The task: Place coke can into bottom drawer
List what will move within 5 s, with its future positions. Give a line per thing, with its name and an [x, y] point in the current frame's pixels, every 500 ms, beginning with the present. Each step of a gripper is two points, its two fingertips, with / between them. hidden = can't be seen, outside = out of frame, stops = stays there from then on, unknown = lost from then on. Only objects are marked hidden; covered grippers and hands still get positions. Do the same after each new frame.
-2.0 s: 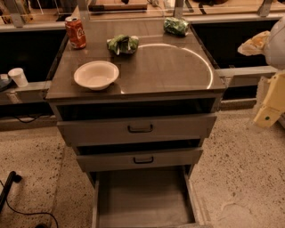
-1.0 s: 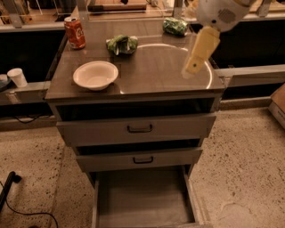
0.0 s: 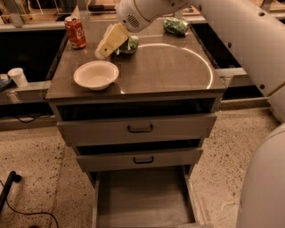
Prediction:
red coke can: [76, 33] [76, 33] [76, 33] [76, 33] [76, 33] [76, 33] [76, 33] [76, 33] [72, 34] [67, 35] [64, 34]
yellow robot gripper: [98, 56]/[109, 8] [95, 55]/[105, 9] [88, 51]/[95, 8] [77, 44]/[84, 9] [69, 41]/[78, 10] [66, 44]/[77, 14] [63, 46]/[76, 17] [56, 47]/[69, 18] [57, 42]/[67, 23] [59, 37]/[65, 27] [57, 37]/[64, 27]

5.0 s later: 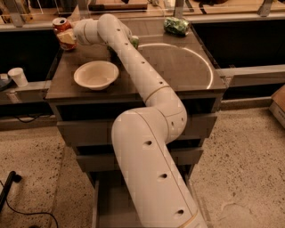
red coke can: [64, 34] [47, 20] [39, 10] [55, 10] [73, 17] [80, 31] [86, 39] [113, 60] [137, 85] [138, 96] [137, 116]
yellow robot gripper: [57, 37]/[64, 27] [41, 22]/[48, 12] [34, 14]/[42, 2] [49, 13]/[56, 2] [68, 20]/[73, 8] [75, 36]/[80, 22] [82, 43]/[87, 30] [110, 65]/[113, 50] [133, 91]/[135, 73] [135, 101]/[136, 84] [133, 122]/[135, 105]

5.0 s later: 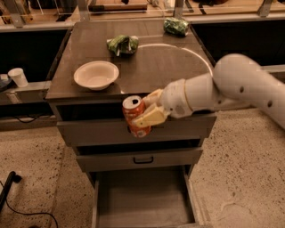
red coke can: [137, 116] [142, 150] [144, 164] [144, 177] [143, 186] [142, 188] [140, 191] [137, 199] [135, 201] [127, 202] [114, 204]
yellow robot gripper: [133, 122]/[135, 105] [139, 157]/[142, 139] [141, 171]/[143, 154] [141, 185]/[143, 167] [141, 194]/[143, 177] [140, 195]/[142, 178] [138, 198]/[140, 182] [135, 207]/[136, 191] [133, 210]/[134, 194] [126, 210]/[126, 194] [116, 212]/[114, 195]

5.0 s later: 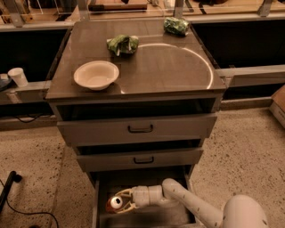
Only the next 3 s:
red coke can: [114, 204] [113, 202] [115, 200] [116, 199] [116, 200] [116, 200] [115, 197]
yellow robot gripper: [116, 212]/[114, 195] [115, 210]/[113, 193] [116, 208]/[114, 192] [116, 207]/[114, 192] [117, 208]/[114, 193] [117, 208]/[114, 193] [116, 206]/[115, 190]

